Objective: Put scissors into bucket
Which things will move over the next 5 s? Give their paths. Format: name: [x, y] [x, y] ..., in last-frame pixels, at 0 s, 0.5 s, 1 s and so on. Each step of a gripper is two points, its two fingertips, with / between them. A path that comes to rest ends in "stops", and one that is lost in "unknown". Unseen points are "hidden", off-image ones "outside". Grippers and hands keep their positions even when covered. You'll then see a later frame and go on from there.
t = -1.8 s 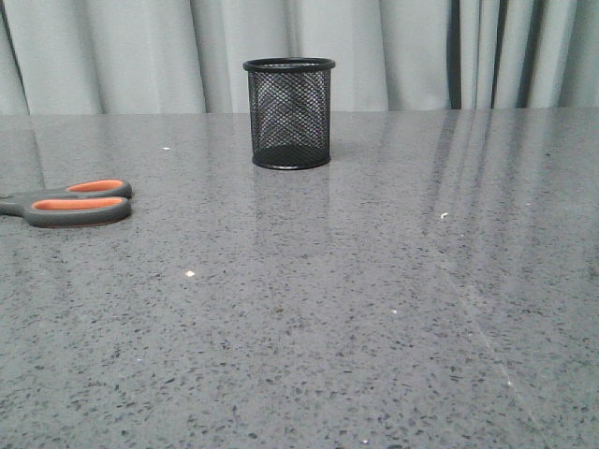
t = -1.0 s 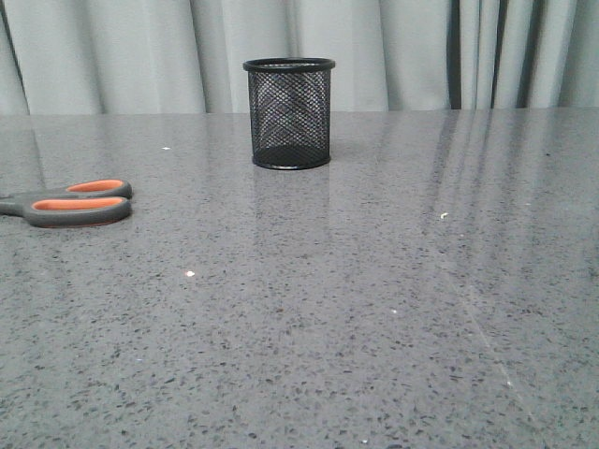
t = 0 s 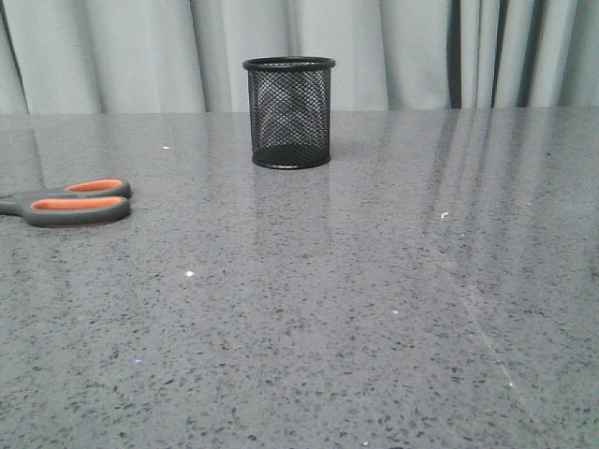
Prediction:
robot's left gripper: outside outside outside outside outside outside outside [11, 182]/outside [15, 193]/outside [19, 195]/outside [9, 200]/outside

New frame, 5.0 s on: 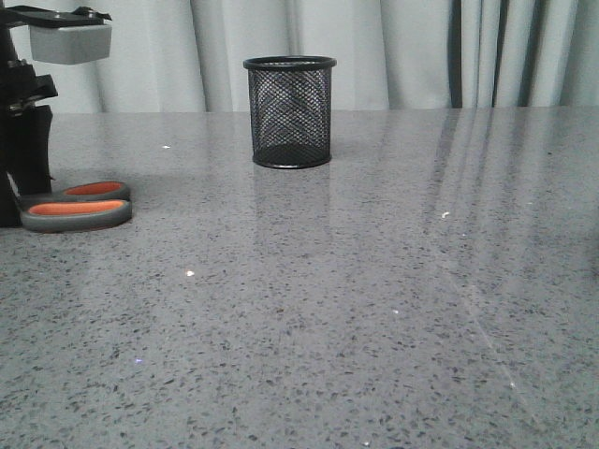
grey and orange scissors: [37, 207] [41, 137] [43, 94] hidden hidden hidden hidden hidden hidden [343, 2] [344, 15]
robot's left gripper: [9, 200]/outside [5, 196]/outside [19, 11]/[6, 23] outside outside outside outside outside outside stops

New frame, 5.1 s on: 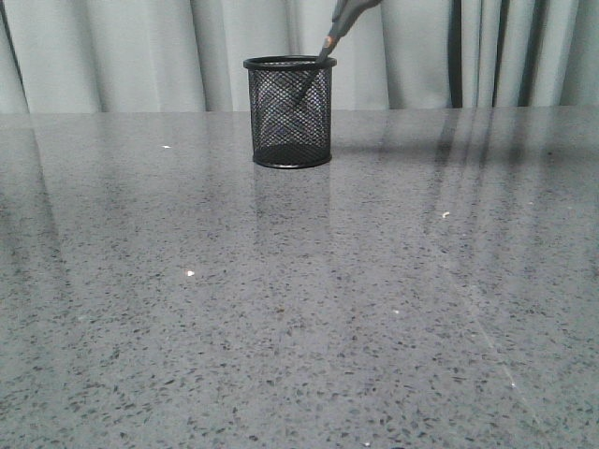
grey and orange scissors: [344, 19] [321, 56] stops

